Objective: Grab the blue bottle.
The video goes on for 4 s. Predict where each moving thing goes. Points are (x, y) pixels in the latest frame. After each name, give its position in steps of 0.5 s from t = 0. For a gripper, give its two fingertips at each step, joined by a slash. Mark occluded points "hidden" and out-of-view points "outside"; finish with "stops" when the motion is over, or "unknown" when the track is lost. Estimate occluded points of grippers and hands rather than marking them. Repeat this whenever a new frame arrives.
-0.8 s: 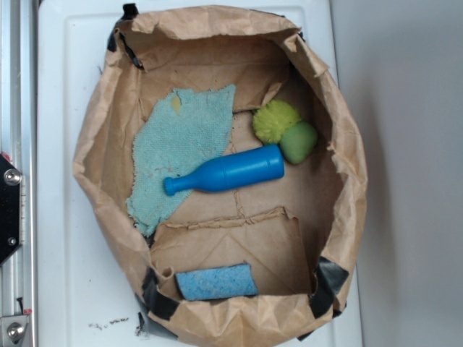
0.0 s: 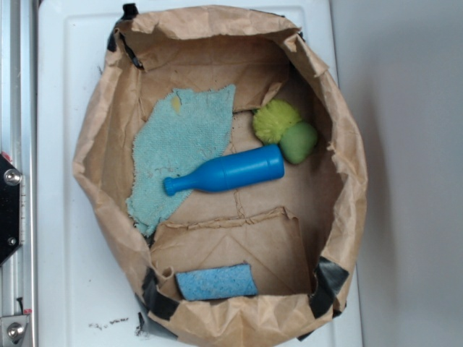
black robot gripper: outside outside (194, 133)/(199, 213) (199, 132)/(204, 203) (204, 130)/(210, 194) (208, 137)/(214, 195) (229, 148)/(230, 200) (265, 158)/(259, 208) (284, 163)/(275, 213)

